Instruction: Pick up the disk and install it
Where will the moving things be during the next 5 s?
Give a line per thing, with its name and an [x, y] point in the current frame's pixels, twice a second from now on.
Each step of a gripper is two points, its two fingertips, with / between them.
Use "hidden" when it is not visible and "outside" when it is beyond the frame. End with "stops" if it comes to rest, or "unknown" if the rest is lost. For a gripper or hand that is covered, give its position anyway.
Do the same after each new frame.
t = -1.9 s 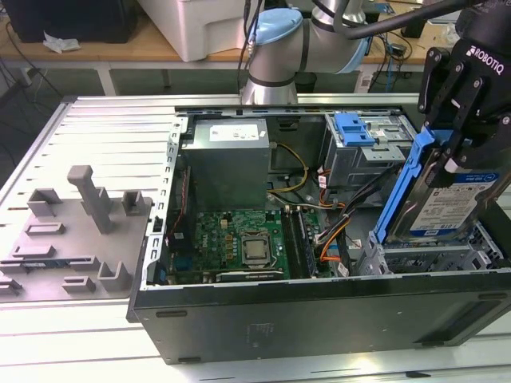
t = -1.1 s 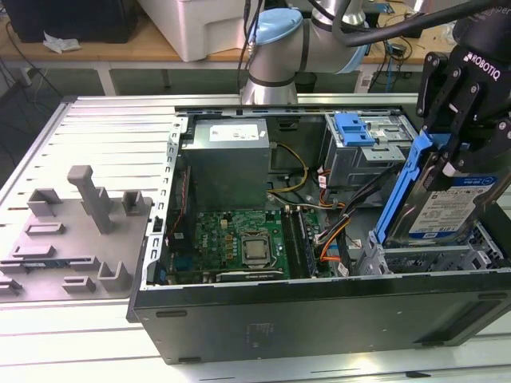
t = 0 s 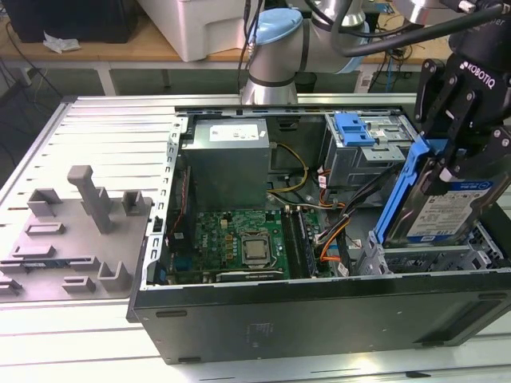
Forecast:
hard disk in blue caddy: [440, 198] [439, 200] [438, 202] [437, 204] [435, 207] [434, 209] [433, 211] [432, 213] [428, 221] [421, 233] [415, 245]
gripper: [421, 169]/[433, 187] [420, 171]/[432, 189] [419, 173]/[431, 191] [418, 175]/[429, 193] [417, 177]/[428, 196] [415, 180]/[426, 198] [414, 183]/[425, 201] stops

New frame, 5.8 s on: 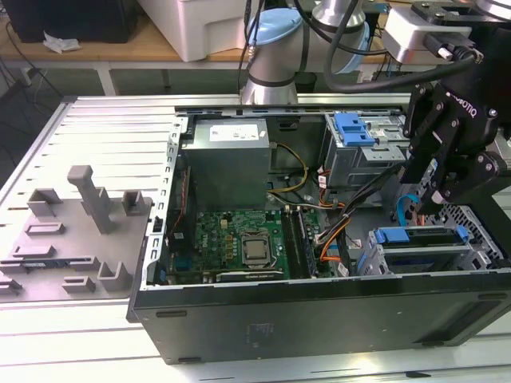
gripper: [411, 180]/[427, 207] [411, 180]/[427, 207] [410, 180]/[427, 207] [410, 180]/[427, 208] [410, 179]/[426, 206] [420, 176]/[437, 202] [429, 175]/[446, 200] [431, 175]/[446, 201] [432, 175]/[445, 200] [430, 172]/[444, 197] [431, 167]/[444, 191]

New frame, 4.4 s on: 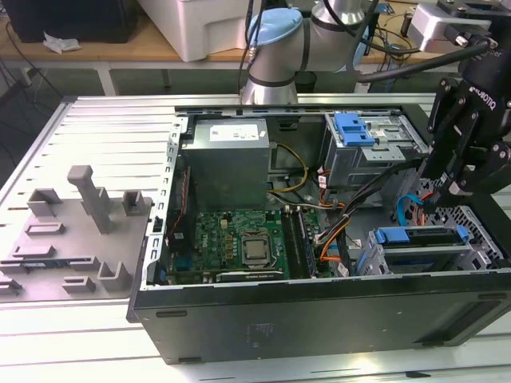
gripper: [431, 173]/[444, 198] [430, 168]/[443, 191] [437, 167]/[451, 190] [441, 163]/[455, 184] [447, 166]/[463, 186] [449, 168]/[465, 186] [444, 164]/[460, 181] [443, 163]/[459, 179] [444, 163]/[460, 177] [445, 166]/[462, 179] [443, 170]/[459, 183]

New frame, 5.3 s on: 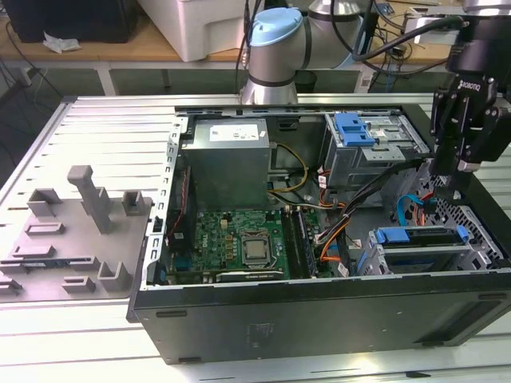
gripper: [441, 171]/[456, 183] [439, 171]/[454, 183] [440, 173]/[454, 185] [439, 176]/[452, 188] [442, 179]/[455, 190] stops

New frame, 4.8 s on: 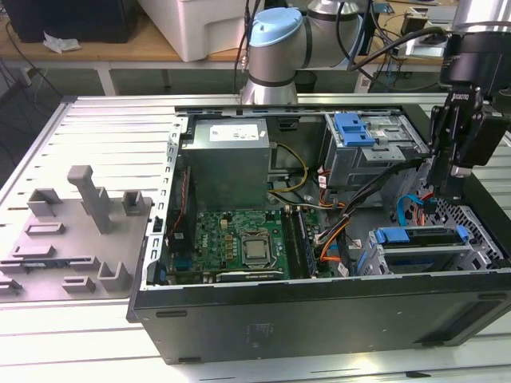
gripper: [439, 181]/[452, 190] [439, 182]/[453, 192] [439, 183]/[452, 192] [440, 184]/[450, 192] [444, 188]/[446, 189] [444, 188]/[446, 189] [444, 188]/[446, 189] [443, 188]/[445, 189] [442, 186]/[445, 187] [442, 183]/[445, 184] [445, 179]/[447, 180]

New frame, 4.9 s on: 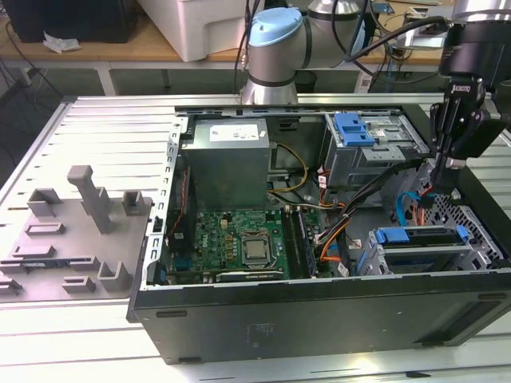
black SATA power connector: [442, 187] [443, 186] [445, 185] [448, 185] [451, 184] [453, 184] [454, 184] [453, 184] [451, 185] [449, 194] [447, 201]
gripper: [445, 180]/[447, 181] [446, 178]/[448, 179] [445, 179]/[448, 180] [446, 177]/[449, 179] [451, 175]/[454, 177] [455, 174]/[458, 176] [457, 176]/[460, 178] [457, 177]/[460, 179] [452, 178]/[455, 180] [448, 193]/[451, 196] [452, 195]/[455, 198]

